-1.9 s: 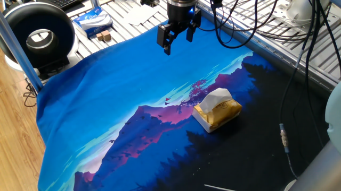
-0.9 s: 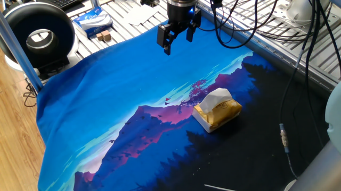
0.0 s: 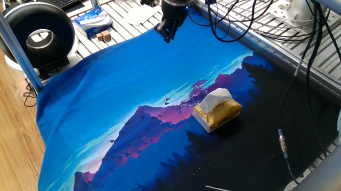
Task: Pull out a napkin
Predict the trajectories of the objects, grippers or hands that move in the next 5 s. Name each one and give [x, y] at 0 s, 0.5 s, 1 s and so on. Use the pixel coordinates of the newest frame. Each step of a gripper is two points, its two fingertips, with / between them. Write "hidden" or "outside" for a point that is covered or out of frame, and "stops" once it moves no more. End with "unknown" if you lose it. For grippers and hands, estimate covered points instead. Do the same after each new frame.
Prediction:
gripper: [168, 41]/[168, 40] [166, 40]/[166, 40] [168, 44]/[168, 44] [168, 45]/[168, 44] [163, 43]/[163, 43] [161, 43]/[161, 43] [162, 45]/[162, 45] [168, 48]/[168, 48] [166, 47]/[166, 47] stops

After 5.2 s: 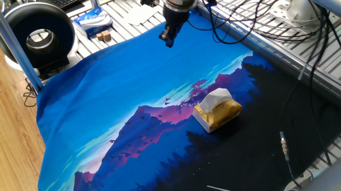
gripper: [169, 47]/[169, 46] [181, 59]/[181, 58] [191, 74]/[191, 74] [195, 81]/[195, 81] [203, 88]/[203, 88] [209, 97]/[209, 86] [212, 97]/[210, 87] [209, 100]/[205, 91] [209, 102]/[204, 94] [215, 104]/[209, 97] [217, 103]/[215, 100]

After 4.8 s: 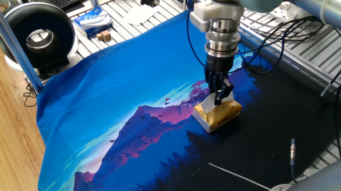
gripper: [217, 104]/[212, 97] [217, 102]/[216, 101] [216, 101]/[216, 100] [211, 95]/[211, 95] [210, 92]/[210, 92] [212, 90]/[212, 90] [219, 90]/[219, 90] [226, 91]/[226, 91] [228, 92]/[228, 92] stops

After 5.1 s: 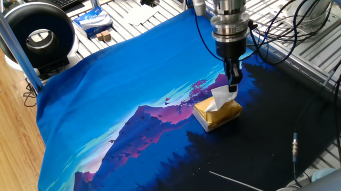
white napkin: [222, 97] [223, 97] [225, 97] [227, 97] [227, 97] [224, 92] [223, 87] [226, 83] [247, 61] [240, 53] [230, 43]
gripper: [232, 91]/[231, 91] [234, 90]/[234, 90] [237, 89]/[237, 89] [238, 89]/[238, 89] [239, 87]/[239, 87] [233, 79]/[233, 78] [232, 71]/[232, 71] [239, 62]/[239, 62] [242, 49]/[242, 49] [232, 36]/[232, 36] [225, 29]/[225, 29]

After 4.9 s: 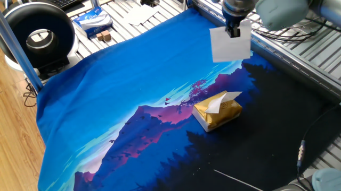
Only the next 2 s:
white napkin: [231, 43] [225, 42] [223, 53] [220, 66] [219, 69]
gripper: [227, 31]/[227, 30] [222, 33]/[222, 33] [220, 45]/[219, 37] [221, 55]/[218, 39] [219, 61]/[217, 48]

